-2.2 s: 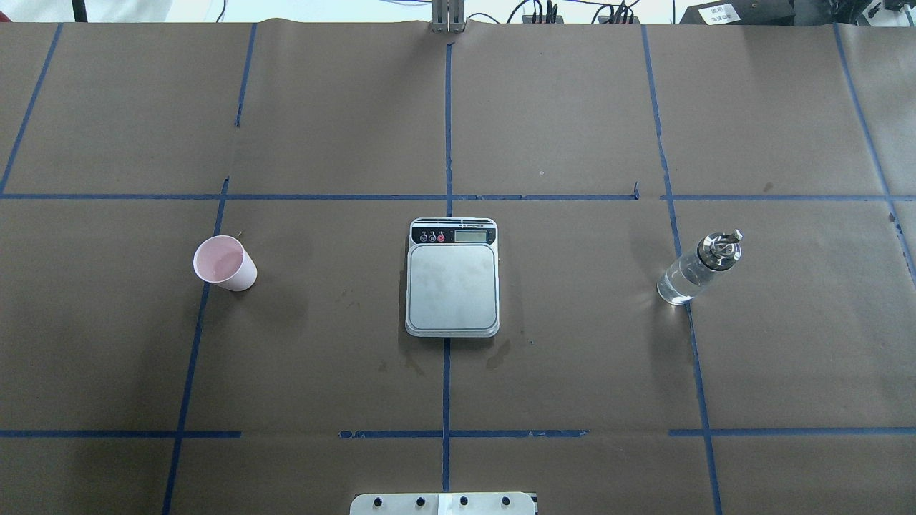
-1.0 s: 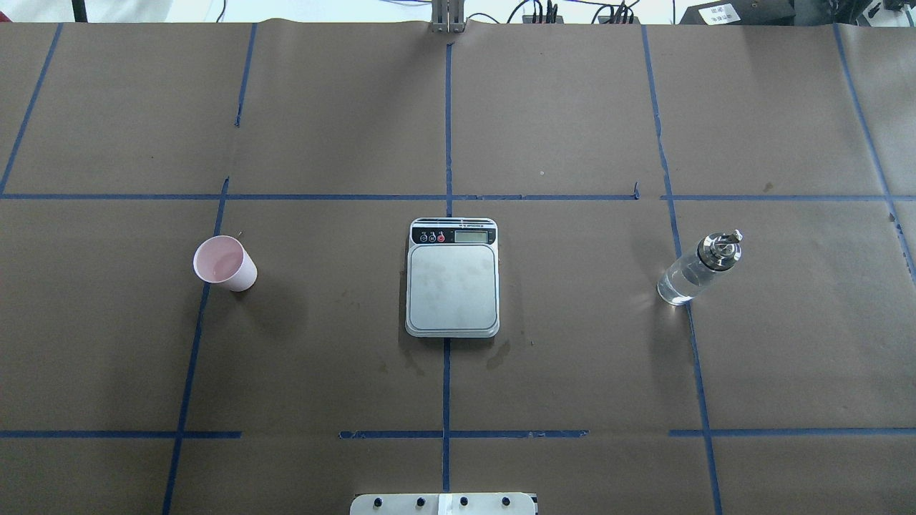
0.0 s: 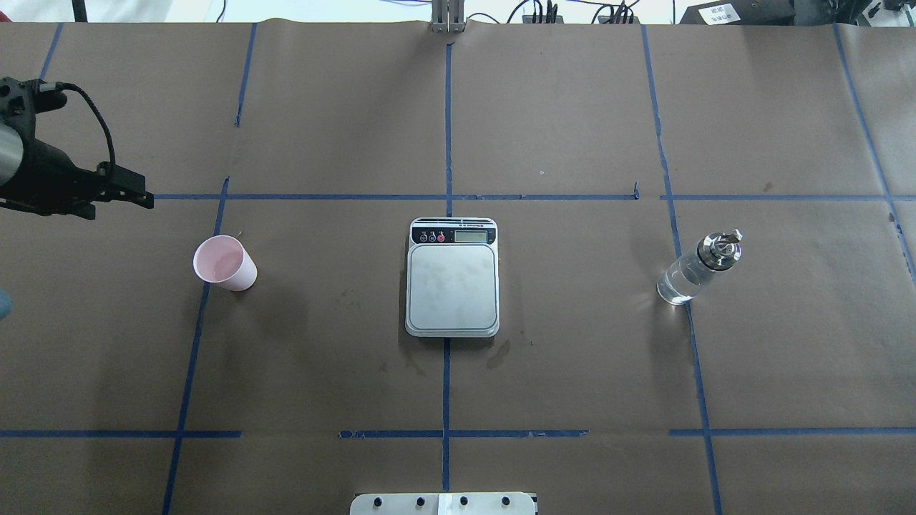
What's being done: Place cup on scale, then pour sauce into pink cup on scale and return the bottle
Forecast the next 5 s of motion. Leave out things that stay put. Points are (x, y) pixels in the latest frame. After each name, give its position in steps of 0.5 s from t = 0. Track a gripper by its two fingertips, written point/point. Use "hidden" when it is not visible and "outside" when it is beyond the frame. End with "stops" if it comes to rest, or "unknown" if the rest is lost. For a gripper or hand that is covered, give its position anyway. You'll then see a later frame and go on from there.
pink plastic cup: (225, 263) (225, 263) (225, 263) (225, 262) (225, 259) (225, 256) (284, 252) (373, 248) (451, 249) (453, 262) (452, 271)
robot's left gripper: (95, 209)/(150, 200) (146, 255)/(199, 241) (165, 266)/(218, 254) (173, 269)/(224, 258) (188, 270)/(225, 262) (207, 264)/(209, 264) (225, 226)/(226, 225) (342, 212)/(344, 211) (428, 260)/(430, 259) (434, 280)/(436, 279) (432, 284)/(433, 283)

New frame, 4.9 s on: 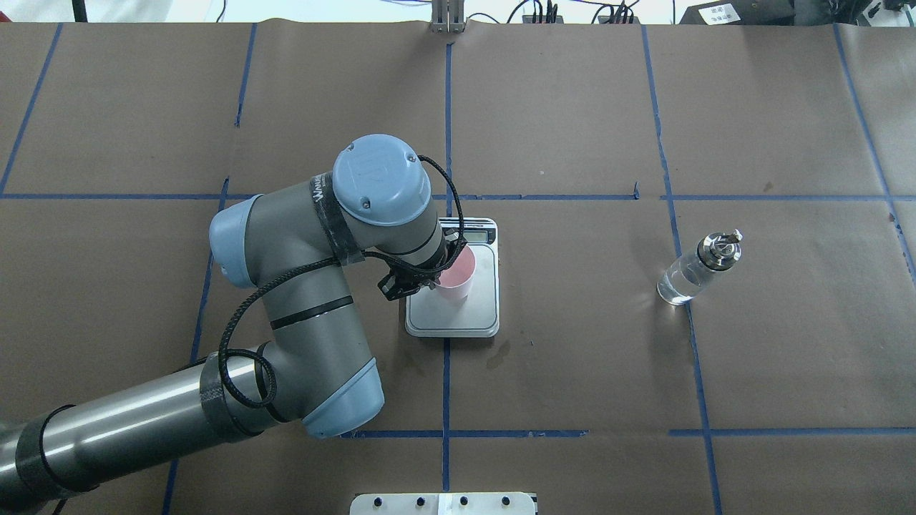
robot's left gripper: (432, 283)/(434, 282) (428, 286)/(434, 282) (402, 295)/(449, 267) (383, 272)/(441, 239) (312, 185)/(374, 157) (214, 115)/(282, 97) (60, 58)/(131, 64) outside outside outside outside
robot's right gripper: outside outside outside outside (909, 160)/outside (788, 220)/(858, 234) (705, 261)/(775, 271) (696, 286)/(764, 289) (699, 294)/(759, 293) (704, 301)/(760, 299) (688, 302)/(743, 299)

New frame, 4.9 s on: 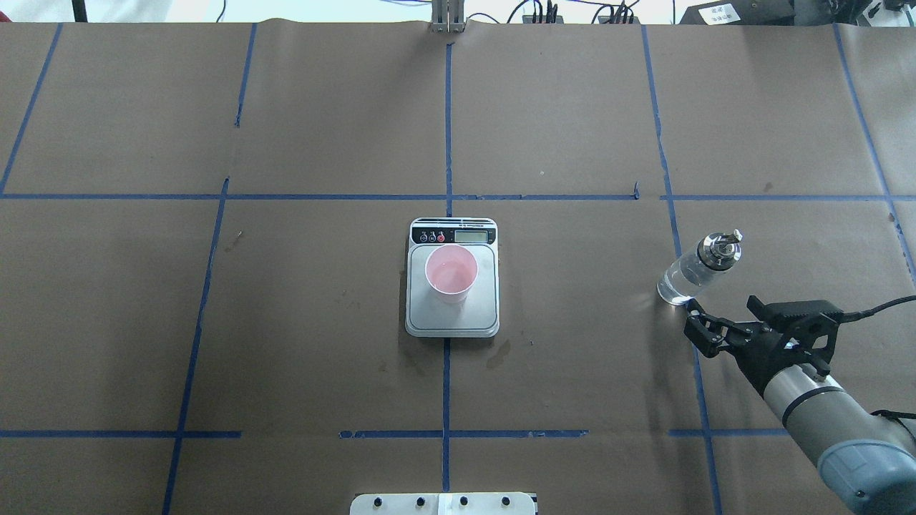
clear glass bottle with metal spout: (697, 270) (697, 270) (697, 270) (697, 270) (697, 269) (695, 266) (693, 260) (693, 240) (676, 203) (650, 177) (615, 160)
robot's right gripper: (691, 302)/(746, 299) (667, 301)/(721, 296) (656, 295)/(710, 289) (665, 282)/(720, 276) (664, 271)/(718, 266) (653, 267)/(706, 262) (660, 256)/(698, 252) (656, 236)/(695, 230) (638, 202)/(679, 192) (622, 180)/(664, 161) (598, 164)/(636, 137)

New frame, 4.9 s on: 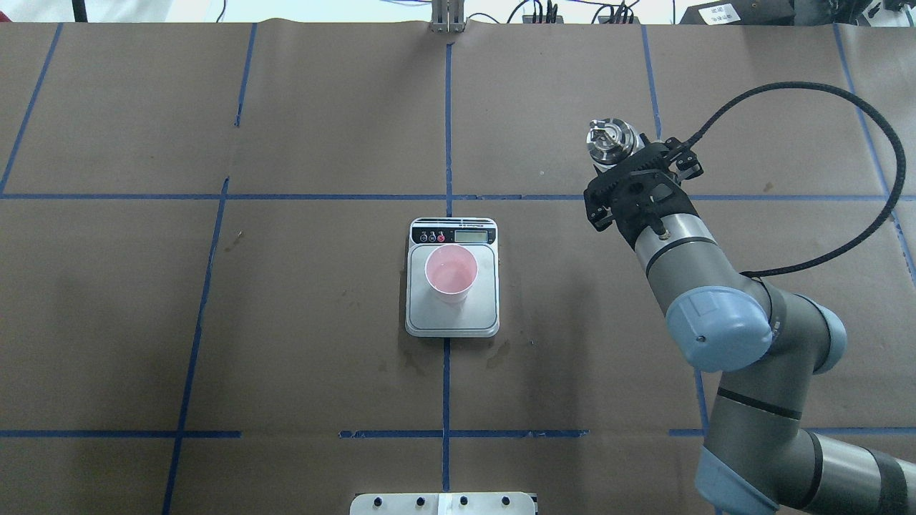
clear glass bottle with metal spout: (618, 160) (600, 159) (574, 180) (569, 199) (565, 201) stops
robot's right gripper: (601, 165)/(640, 140) (587, 167)/(622, 139) (566, 192)/(594, 161) (568, 201)/(585, 170) (568, 199)/(577, 170) (570, 199)/(572, 171) (572, 195)/(567, 168) (576, 190)/(566, 165) (573, 189)/(565, 163) (567, 199)/(574, 172) (559, 203)/(578, 175)

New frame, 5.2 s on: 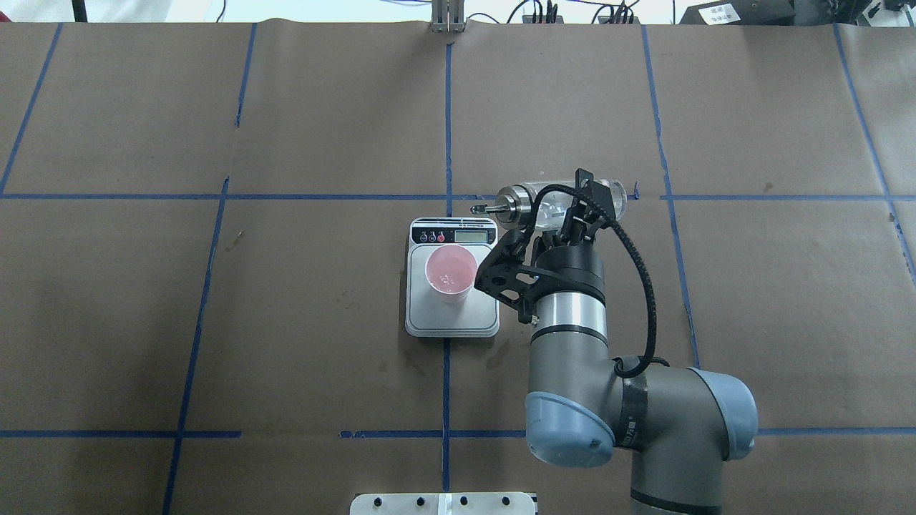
clear glass bottle with metal spout: (558, 202) (567, 205) (594, 213) (624, 198) (658, 194) (688, 212) (694, 237) (697, 251) (697, 254) stops
robot's right gripper: (556, 204)/(582, 175) (557, 210)/(593, 185) (579, 217)/(622, 199) (605, 200)/(651, 187) (638, 201)/(684, 197) (672, 214)/(717, 215) (672, 238)/(713, 238) (670, 246)/(711, 246) (673, 253)/(713, 253) stops

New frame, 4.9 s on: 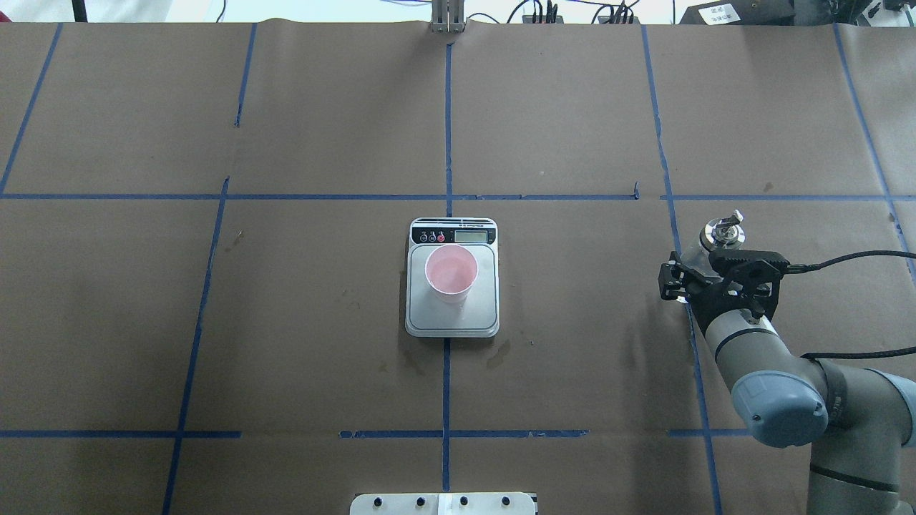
robot's right gripper: (675, 256)/(714, 258) (677, 257)/(716, 260) (678, 257)/(716, 259) (669, 259)/(725, 262) (663, 265)/(719, 268) (673, 274)/(730, 278) (675, 280)/(731, 283) (677, 295)/(733, 299) (692, 334)/(753, 338) (712, 348)/(779, 361) (750, 282)/(816, 293)

